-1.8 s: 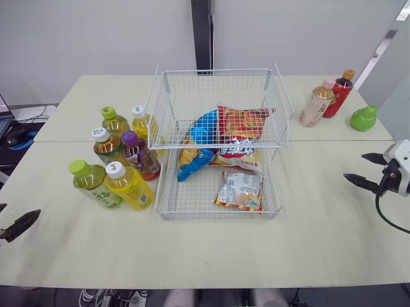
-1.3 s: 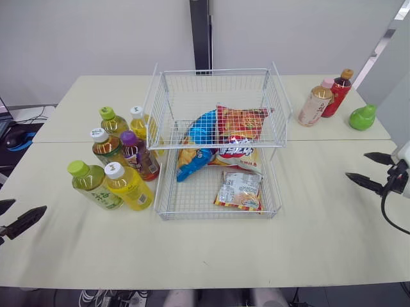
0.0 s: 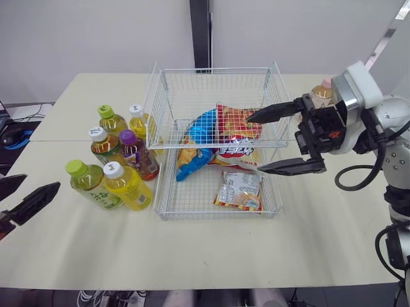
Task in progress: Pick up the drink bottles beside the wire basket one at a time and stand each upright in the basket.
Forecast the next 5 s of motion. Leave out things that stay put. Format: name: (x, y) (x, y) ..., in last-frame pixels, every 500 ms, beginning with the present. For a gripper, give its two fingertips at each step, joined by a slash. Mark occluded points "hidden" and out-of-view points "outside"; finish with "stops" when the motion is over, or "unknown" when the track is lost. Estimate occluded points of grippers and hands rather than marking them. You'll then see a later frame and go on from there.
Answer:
pale green plum tea bottle: (97, 185) (97, 185) (97, 185) (66, 147) (54, 103) (148, 75) (242, 47) (259, 61) (255, 63) stops
left gripper: (27, 175)/(60, 183) (53, 157)/(87, 164) (76, 158)/(97, 162) (43, 111)/(60, 116) (28, 57)/(44, 65) (141, 30)/(152, 37) (254, 3)/(261, 8) (269, 20)/(280, 31) (263, 15)/(287, 33) (141, 15)/(168, 34) (76, 57)/(103, 73)
right gripper: (246, 120)/(257, 169) (242, 121)/(252, 170) (238, 121)/(249, 171) (250, 110)/(258, 159) (268, 98)/(269, 145) (291, 97)/(281, 139) (314, 95)/(293, 134) (322, 91)/(296, 128) (322, 93)/(296, 130) (294, 90)/(278, 132) (265, 102)/(256, 147)

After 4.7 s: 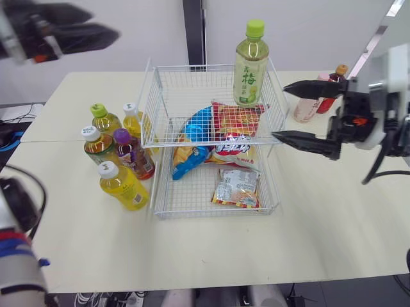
amber tea bottle with white cap: (111, 152) (111, 152) (111, 152) (111, 152) (111, 152) (100, 143) (88, 100) (143, 14) (209, 54) (218, 63) (217, 64)
left gripper: (92, 15)/(120, 35) (65, 85)/(92, 98) (48, 138)/(76, 146) (76, 123)/(103, 131) (97, 121)/(119, 128) (89, 112)/(105, 118) (63, 90)/(79, 97) outside (219, 10)/(228, 18) (222, 20)/(239, 34) (150, 7)/(173, 15)
right gripper: (283, 89)/(271, 133) (254, 111)/(246, 156) (230, 127)/(226, 174) (227, 125)/(223, 172) (226, 123)/(221, 170) (228, 122)/(222, 168) (235, 117)/(227, 164) (257, 110)/(245, 152) (284, 88)/(264, 126) (294, 91)/(273, 130) (285, 92)/(267, 133)

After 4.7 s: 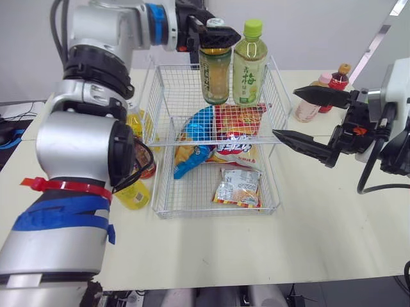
green tea bottle with green cap: hidden (117, 129) (117, 129) (117, 129) (117, 129) (117, 129) (94, 93) (78, 33) (161, 28) (177, 63) (180, 63)
left gripper: (217, 17)/(242, 36) (106, 0)/(128, 0) (70, 74)/(98, 80) (50, 128)/(81, 138) (82, 105)/(108, 113) (96, 100)/(120, 107) (75, 57)/(93, 65) (56, 0)/(70, 0) (157, 0)/(168, 0) (174, 18)/(187, 29) (142, 10)/(163, 28)
right gripper: (293, 91)/(272, 131) (280, 93)/(263, 134) (270, 101)/(257, 142) (259, 113)/(249, 155) (249, 138)/(239, 181) (242, 136)/(228, 180) (250, 124)/(236, 168) (259, 116)/(244, 157) (259, 112)/(243, 151) (262, 95)/(243, 132) (260, 100)/(243, 138)

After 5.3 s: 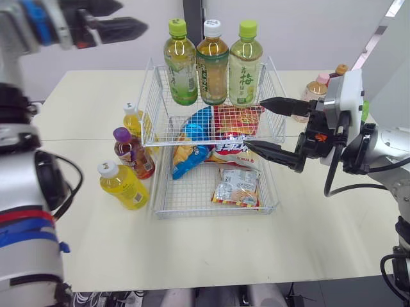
yellow drink bottle with white cap: (129, 185) (129, 185) (129, 185) (130, 184) (131, 183) (119, 171) (142, 150) (189, 123) (236, 95) (245, 90) (245, 90)
left gripper: (123, 5)/(148, 27) (47, 109)/(70, 127) (83, 161)/(112, 172) (98, 156)/(128, 164) (113, 151)/(143, 155) (105, 139)/(126, 144) (137, 116)/(152, 123) (194, 84)/(207, 94) (251, 53)/(263, 66) (256, 35)/(272, 59) (174, 12)/(195, 39)
right gripper: (259, 103)/(243, 141) (238, 126)/(240, 173) (226, 141)/(236, 189) (228, 141)/(238, 190) (230, 141)/(240, 190) (231, 136)/(239, 184) (244, 130)/(248, 176) (265, 124)/(262, 168) (285, 118)/(276, 160) (297, 119)/(287, 162) (289, 116)/(280, 159)

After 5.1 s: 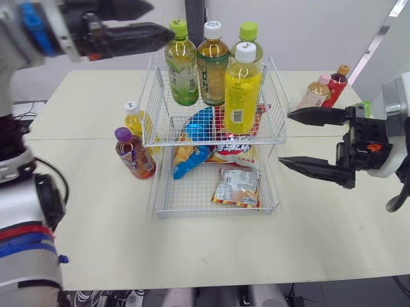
dark tea bottle with purple cap: (140, 154) (140, 154) (140, 154) (140, 154) (137, 152) (133, 150) (153, 117) (179, 76) (195, 68) (205, 81) (209, 86)
left gripper: (154, 7)/(176, 35) (48, 98)/(78, 114) (82, 108)/(111, 120) (115, 118)/(145, 126) (121, 120)/(145, 126) (121, 120)/(136, 124) (150, 77)/(162, 82) (186, 23)/(197, 30) (207, 14)/(218, 24) (218, 34)/(231, 48) (185, 26)/(204, 44)
right gripper: (287, 115)/(278, 159) (246, 120)/(240, 167) (246, 131)/(238, 177) (246, 142)/(237, 187) (246, 144)/(237, 189) (246, 143)/(238, 188) (252, 136)/(243, 179) (260, 127)/(249, 170) (265, 120)/(252, 161) (269, 114)/(253, 153) (276, 109)/(259, 149)

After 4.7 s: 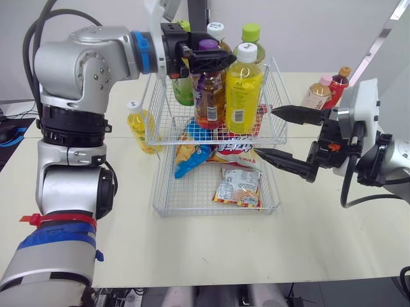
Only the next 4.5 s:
yellow drink bottle with white cap: (145, 130) (145, 130) (145, 130) (145, 130) (145, 130) (140, 127) (130, 124) (121, 120) (104, 42) (148, 56)
left gripper: (222, 42)/(236, 58) (161, 16)/(183, 34) (125, 14)/(150, 32) (124, 47)/(150, 61) (123, 81)/(149, 91) (120, 93)/(143, 100) (116, 90)/(135, 97) (113, 88)/(126, 93) outside (158, 7)/(171, 17)
right gripper: (270, 111)/(254, 150) (279, 108)/(263, 148) (282, 110)/(267, 152) (276, 120)/(264, 164) (271, 131)/(260, 176) (268, 134)/(258, 179) (268, 132)/(257, 176) (268, 130)/(257, 173) (277, 114)/(266, 159) (277, 107)/(265, 151)

